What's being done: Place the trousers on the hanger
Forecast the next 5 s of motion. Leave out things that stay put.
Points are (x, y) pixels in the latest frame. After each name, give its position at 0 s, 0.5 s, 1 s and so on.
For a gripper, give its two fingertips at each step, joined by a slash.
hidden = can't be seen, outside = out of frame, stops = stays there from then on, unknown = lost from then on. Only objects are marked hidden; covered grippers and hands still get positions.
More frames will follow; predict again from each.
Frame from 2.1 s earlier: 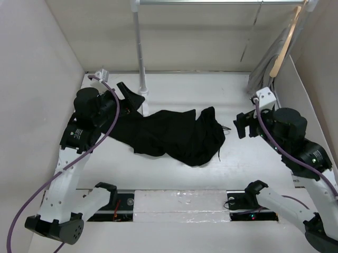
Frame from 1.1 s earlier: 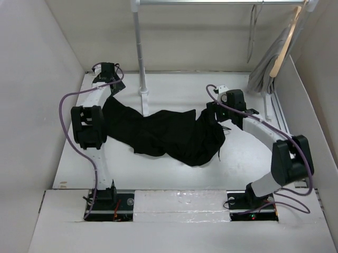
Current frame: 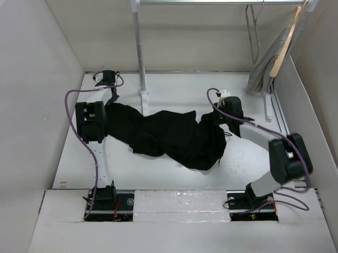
black trousers: (168, 135) (187, 142) (201, 149) (196, 146) (198, 130) (194, 130) (194, 130) (192, 130) (189, 135) (192, 143) (186, 131)
robot's left gripper: (110, 103)/(111, 102) (77, 73)/(78, 71) (46, 70)/(47, 68) (85, 81)/(86, 80) (79, 82)/(91, 68) (94, 118)/(97, 113) (99, 129)/(103, 122) (98, 122)/(98, 120) (46, 63)/(47, 61) (72, 100)/(72, 99) (80, 101)/(92, 87)
robot's right gripper: (211, 116)/(211, 116) (261, 109)/(261, 109) (276, 122)/(276, 122) (255, 111)/(255, 111) (267, 90)/(267, 90) (256, 90)/(256, 90) (254, 101)/(254, 101) (251, 112)/(251, 112) (293, 109)/(293, 109) (267, 105)/(267, 105) (247, 96)/(264, 98)

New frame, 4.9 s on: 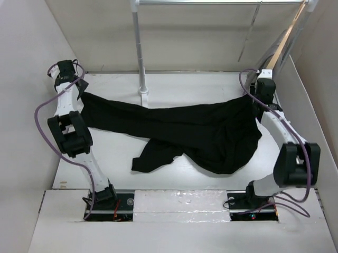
black trousers: (187, 131) (184, 131) (182, 130) (182, 130) (182, 130) (183, 129) (184, 126) (177, 125) (171, 132) (169, 133) (173, 136)
robot's left gripper: (79, 96)/(85, 89) (125, 111)/(127, 110) (146, 165)/(163, 161) (131, 168)/(149, 162) (148, 146)/(150, 145) (150, 104)/(152, 103) (122, 107)/(124, 106) (92, 127)/(95, 125) (101, 122)/(112, 113) (129, 121)/(140, 116) (122, 118)/(130, 113)
robot's right gripper: (255, 97)/(262, 97) (235, 100)/(235, 100) (204, 151)/(211, 146) (209, 161)/(216, 156) (215, 159)/(225, 155) (223, 151)/(234, 150) (234, 138)/(246, 138) (240, 138)/(254, 139) (243, 141)/(255, 143) (243, 141)/(243, 141) (260, 148)/(260, 148)

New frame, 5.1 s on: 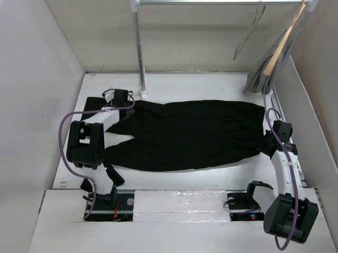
black trousers: (174, 137) (180, 138) (180, 139) (180, 139) (180, 139) (180, 139) (182, 136) (188, 133) (188, 134) (189, 138) (189, 138)
robot's left gripper: (120, 119)/(129, 113) (115, 114)/(123, 106) (109, 119)/(118, 110) (94, 91)/(103, 81) (96, 67)/(106, 59) (102, 74)/(113, 66) (97, 67)/(108, 59) (111, 119)/(122, 113) (97, 92)/(108, 85) (110, 112)/(121, 106) (156, 139)/(166, 138)
robot's right gripper: (262, 149)/(262, 149) (274, 146)/(278, 148) (240, 127)/(240, 127) (158, 148)/(160, 143) (115, 164)/(115, 156) (120, 165)/(120, 165) (123, 130)/(123, 130) (163, 157)/(163, 157) (134, 140)/(134, 140) (179, 159)/(181, 155) (189, 135)/(189, 135)

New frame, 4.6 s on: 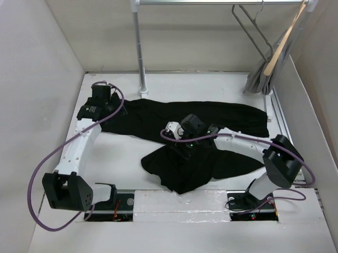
black trousers: (189, 138) (189, 138) (189, 138) (189, 138) (189, 138) (189, 138) (189, 138) (187, 138) (182, 139) (179, 140) (179, 140)
robot's left gripper: (116, 117)/(126, 113) (165, 160)/(176, 160) (158, 193)/(169, 190) (168, 189)/(178, 186) (171, 189)/(176, 187) (167, 190)/(174, 186) (178, 177)/(180, 177) (136, 157)/(137, 156) (86, 127)/(86, 125) (61, 132)/(59, 124) (134, 91)/(144, 87)
robot's right gripper: (177, 158)/(182, 149) (200, 129)/(201, 129) (216, 135)/(220, 132) (211, 143)/(215, 139) (212, 151)/(215, 147) (212, 152)/(215, 148) (211, 152)/(214, 149) (211, 153)/(214, 149) (209, 155)/(212, 151) (208, 154)/(213, 148) (210, 144)/(210, 144)

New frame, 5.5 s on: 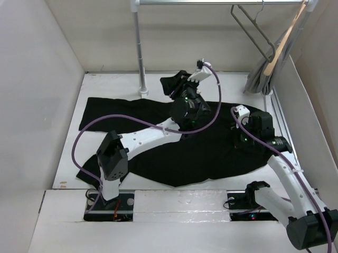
robot's left gripper: (162, 79)/(168, 80) (167, 69)/(194, 65) (187, 35)/(207, 37) (108, 100)/(116, 91) (113, 102)/(123, 93) (111, 107)/(120, 99) (107, 106)/(115, 97) (107, 102)/(115, 94) (105, 79)/(116, 69) (95, 60)/(108, 48) (93, 53)/(107, 43)
robot's right gripper: (225, 139)/(226, 139) (209, 145)/(214, 141) (207, 133)/(213, 129) (230, 123)/(230, 123) (257, 118)/(264, 121) (257, 113)/(266, 118) (263, 113)/(265, 115) (265, 101)/(267, 102) (238, 103)/(248, 106) (146, 159)/(147, 155) (120, 180)/(118, 168)

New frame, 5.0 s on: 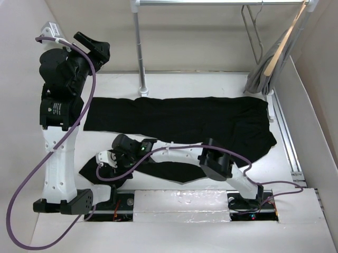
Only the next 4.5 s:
robot's left gripper: (93, 53)/(107, 43) (98, 58)/(112, 48) (94, 63)/(109, 53) (109, 105)/(119, 101) (124, 118)/(133, 117) (137, 135)/(146, 134) (140, 138)/(147, 137) (139, 139)/(146, 138) (139, 139)/(142, 139) (131, 123)/(133, 122)
robot's right gripper: (120, 180)/(118, 168) (126, 184)/(124, 175) (127, 155)/(127, 155) (127, 130)/(128, 128) (157, 111)/(157, 111) (192, 126)/(196, 123) (208, 140)/(213, 137) (214, 142)/(218, 139) (217, 147)/(222, 144) (235, 147)/(245, 147)

